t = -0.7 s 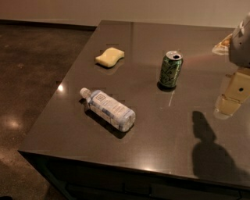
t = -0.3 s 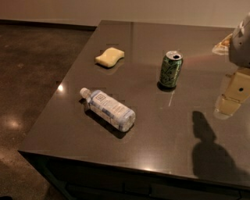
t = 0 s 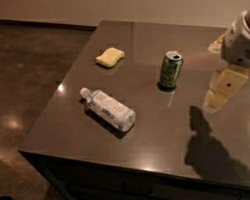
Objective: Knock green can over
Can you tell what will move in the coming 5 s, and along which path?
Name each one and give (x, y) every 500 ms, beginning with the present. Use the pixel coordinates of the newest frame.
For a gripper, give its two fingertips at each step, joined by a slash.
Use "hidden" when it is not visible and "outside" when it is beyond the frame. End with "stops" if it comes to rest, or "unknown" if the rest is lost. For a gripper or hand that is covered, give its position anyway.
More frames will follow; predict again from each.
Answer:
green soda can: (171, 70) (171, 70) (171, 70) (171, 70) (171, 70) (170, 70) (170, 69) (173, 68) (177, 71) (177, 75) (175, 80)
robot gripper: (208, 109)/(210, 49) (188, 92)/(202, 45) (171, 83)/(193, 45) (160, 78)/(184, 45) (153, 79)/(176, 47) (155, 75)/(168, 55) (158, 72)/(167, 56) (162, 70)/(169, 54) (165, 72)/(170, 57) (166, 78)/(169, 62) (163, 85)/(166, 69)

